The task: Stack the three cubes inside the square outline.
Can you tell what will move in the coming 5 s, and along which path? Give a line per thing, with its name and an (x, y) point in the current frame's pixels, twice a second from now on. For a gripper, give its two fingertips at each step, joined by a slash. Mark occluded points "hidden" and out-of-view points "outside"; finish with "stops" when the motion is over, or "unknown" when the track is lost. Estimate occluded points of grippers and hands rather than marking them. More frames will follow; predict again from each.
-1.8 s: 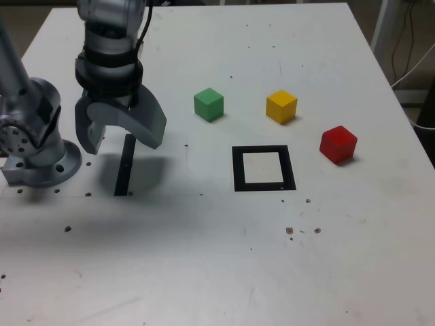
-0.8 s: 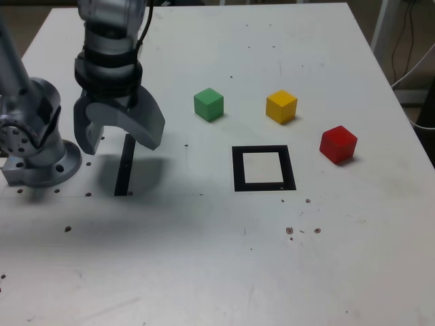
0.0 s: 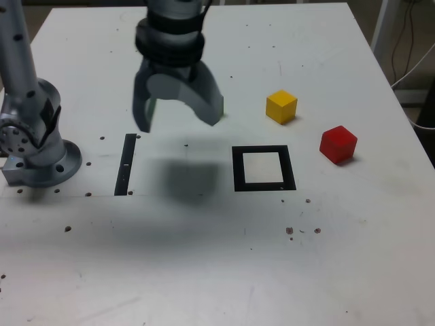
gripper: (211, 137)/(150, 123) (259, 130)/(198, 116) (316, 129)/(254, 118) (356, 130)/(294, 122) (373, 139)/(313, 131) (374, 142)/(315, 131) (366, 146)/(310, 121) (367, 149)/(316, 117) (366, 159)/(319, 123) (368, 169)/(324, 132) (353, 163)/(323, 137)

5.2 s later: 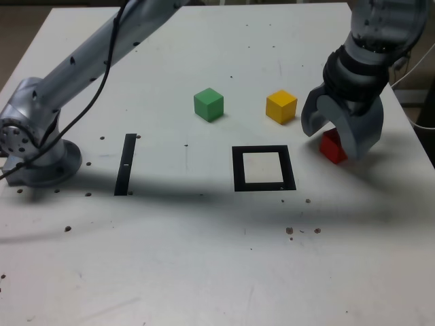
red cube: (338, 145) (334, 144) (330, 141) (309, 130) (290, 123) (276, 128) (266, 137) (261, 151) (262, 156) (266, 158) (266, 158)
gripper: (343, 153)/(324, 136) (342, 153)/(326, 139) (342, 153)/(326, 138) (333, 138)/(316, 124) (302, 130)/(283, 117) (280, 133)/(259, 124) (278, 142)/(256, 138) (270, 156)/(248, 152) (271, 161)/(249, 158) (304, 165)/(249, 158) (300, 156)/(243, 148)

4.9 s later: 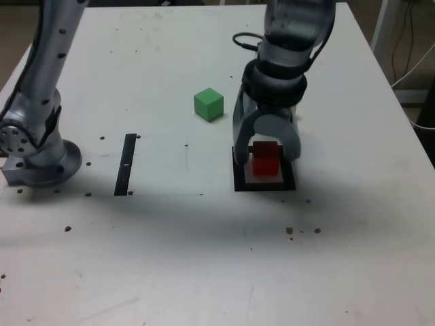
gripper: (301, 163)/(245, 155) (298, 127)/(240, 120) (306, 106)/(249, 99) (314, 86)/(260, 77) (315, 87)/(264, 75) (318, 96)/(271, 74) (313, 104)/(268, 79) (309, 124)/(267, 98) (297, 119)/(269, 101) (290, 115)/(273, 104) (287, 112)/(272, 102)

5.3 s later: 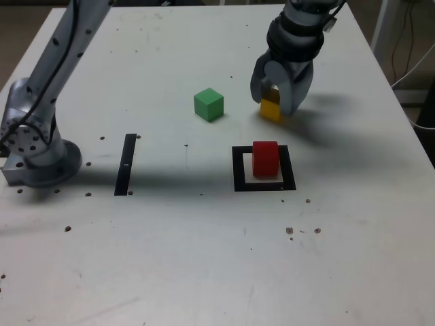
yellow cube: (275, 105) (268, 87) (259, 86) (258, 102) (260, 119) (266, 129) (266, 134) stops
gripper: (286, 111)/(271, 102) (281, 90)/(264, 81) (271, 90)/(254, 81) (268, 110)/(248, 102) (270, 122)/(249, 117) (275, 132)/(254, 127) (277, 139)/(253, 133) (305, 148)/(250, 134) (301, 120)/(241, 108) (269, 97)/(212, 85) (246, 79)/(194, 69)

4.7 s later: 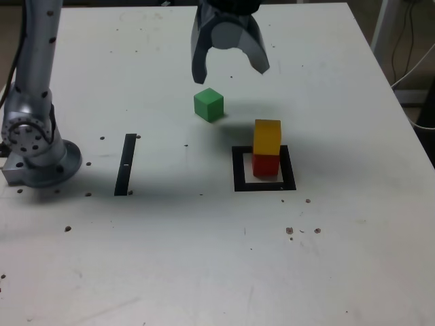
green cube: (209, 105) (209, 105) (209, 105) (209, 105) (209, 105) (209, 105) (209, 105) (209, 105) (206, 105) (203, 103) (215, 81)
gripper: (258, 88)/(204, 77) (241, 75)/(190, 65) (243, 78)/(193, 62) (246, 89)/(201, 67) (238, 93)/(195, 69) (231, 117)/(190, 92) (224, 121)/(192, 100) (217, 113)/(200, 102) (213, 111)/(199, 101) (213, 109)/(198, 100) (226, 89)/(210, 80)

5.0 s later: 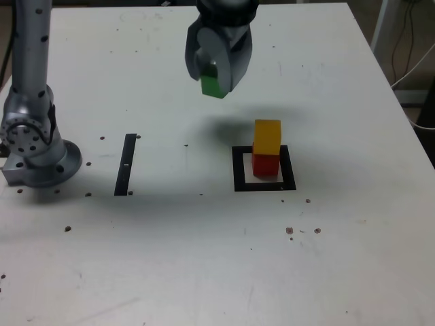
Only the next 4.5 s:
green cube: (215, 81) (227, 80) (238, 85) (250, 97) (261, 110) (268, 117) stops
gripper: (226, 89)/(210, 80) (238, 78)/(219, 70) (252, 92)/(231, 85) (269, 107)/(247, 102) (284, 120)/(252, 111) (309, 126)/(251, 109) (308, 108)/(244, 92) (251, 93)/(186, 77) (187, 109)/(125, 93) (164, 141)/(104, 127)

